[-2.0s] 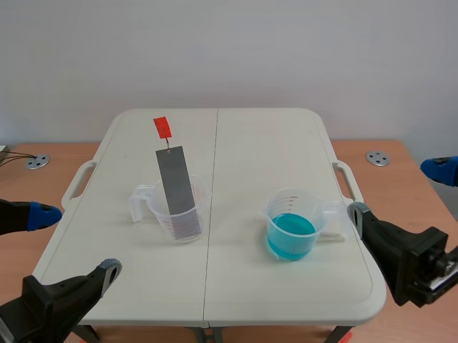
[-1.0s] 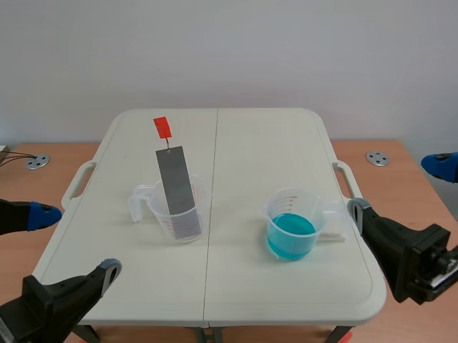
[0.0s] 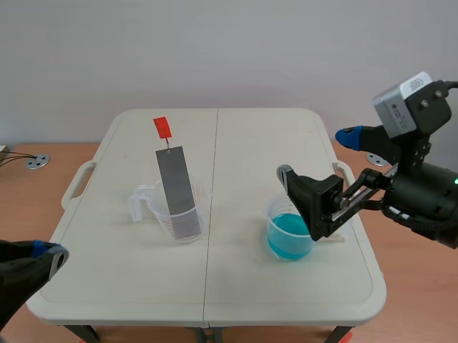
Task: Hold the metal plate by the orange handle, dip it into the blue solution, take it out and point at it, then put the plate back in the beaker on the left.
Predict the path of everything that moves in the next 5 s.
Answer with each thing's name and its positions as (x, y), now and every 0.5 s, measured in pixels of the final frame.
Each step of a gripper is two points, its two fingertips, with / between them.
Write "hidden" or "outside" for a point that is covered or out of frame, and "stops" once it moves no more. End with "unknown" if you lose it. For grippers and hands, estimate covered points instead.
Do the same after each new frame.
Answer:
metal plate with orange handle: (177, 184) (177, 184) (177, 184) (177, 184) (177, 184) (177, 184) (177, 184) (174, 186) (169, 181) (165, 173) (160, 166)
robot's left gripper: (59, 255)/(59, 255) outside outside outside outside outside stops
robot's right gripper: (287, 169)/(341, 138) (236, 147)/(286, 124) (186, 135)/(234, 114) (145, 134)/(194, 115) (131, 136)/(179, 122) (132, 132)/(164, 122) (139, 132)/(158, 126) (147, 129)/(150, 128) (144, 132)/(145, 131) (134, 124)/(135, 124) (132, 113)/(133, 113)

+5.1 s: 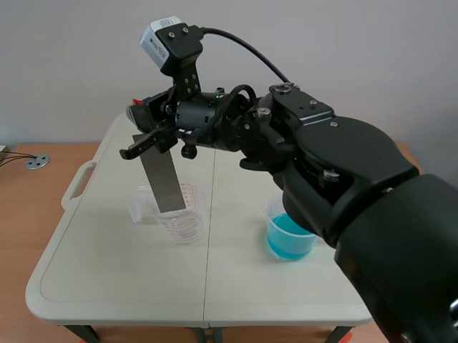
metal plate with orange handle: (159, 164) (155, 140) (177, 114) (234, 106) (286, 113) (311, 109) (314, 109) stops
robot's left gripper: outside outside outside outside outside (16, 246)/(16, 246) (107, 208)/(107, 208) (170, 194)/(170, 194) (222, 177)/(222, 177) (250, 180)/(250, 180) (248, 181)/(248, 181)
robot's right gripper: (133, 111)/(133, 111) (131, 78)/(132, 77) (151, 29)/(151, 28) (219, 26)/(220, 25) (294, 28)/(295, 28) (321, 21)/(322, 21) (325, 22)/(326, 21) (325, 28)/(325, 27) stops

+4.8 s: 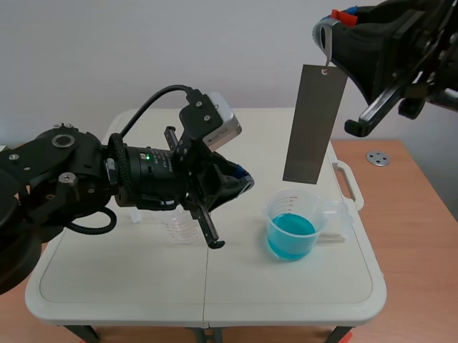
metal plate with orange handle: (315, 113) (315, 113) (316, 120) (315, 145) (310, 175) (302, 201) (302, 205) stops
robot's left gripper: (248, 181)/(248, 181) (247, 182)/(247, 182) (126, 160)/(126, 160) outside outside outside outside stops
robot's right gripper: (325, 28)/(325, 28) (325, 28)/(325, 28) (327, 39)/(327, 39) (326, 73)/(326, 72) (316, 114)/(317, 114) (302, 159)/(303, 158) stops

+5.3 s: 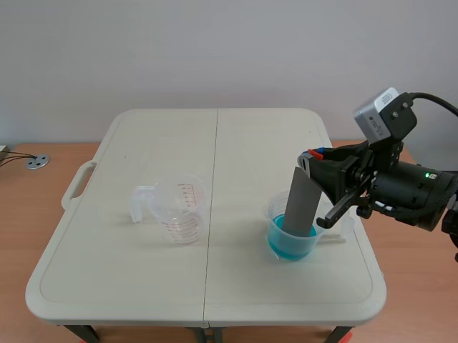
metal plate with orange handle: (302, 204) (297, 197) (308, 164) (311, 132) (309, 116) (309, 112) (312, 113) stops
robot's left gripper: outside outside outside outside outside (74, 180)/(74, 180) (174, 164)/(174, 164) (225, 173)/(225, 173) (237, 173)/(237, 173) (239, 172)/(239, 172) (190, 159)/(190, 159)
robot's right gripper: (304, 160)/(305, 160) (301, 148)/(301, 147) (319, 103)/(319, 103) (321, 60)/(321, 60) (320, 31)/(321, 31) (325, 27)/(326, 26) stops

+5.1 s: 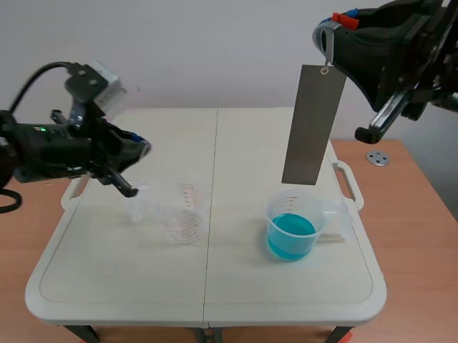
metal plate with orange handle: (313, 114) (314, 112) (298, 80) (251, 84) (201, 93) (172, 112) (156, 123) (156, 138) (161, 154) (170, 179) (175, 191)
robot's left gripper: (153, 148)/(153, 148) outside outside outside outside outside outside outside outside stops
robot's right gripper: (325, 31)/(325, 30) (325, 28)/(326, 28) outside outside (186, 5)/(187, 5) (149, 31)/(150, 31) (124, 52)/(125, 52) (129, 68)/(129, 67) (138, 91)/(138, 91) (150, 125)/(150, 125) (157, 146)/(157, 146)

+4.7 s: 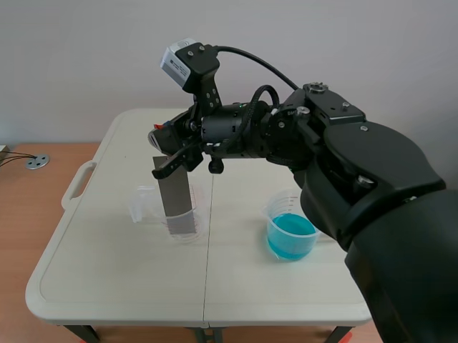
metal plate with orange handle: (173, 189) (177, 192) (180, 191) (190, 185) stops
robot's left gripper: outside outside outside outside outside outside outside outside/(34, 173) (24, 166)/(91, 205) (26, 174)/(92, 214) (25, 179)/(93, 217)
robot's right gripper: (154, 136)/(154, 135) (157, 146)/(157, 145) (154, 152)/(165, 144) (136, 156)/(183, 128) (160, 125)/(208, 98) (193, 87)/(249, 42) (214, 163)/(274, 104) (244, 213)/(308, 152) (270, 213)/(337, 159) stops

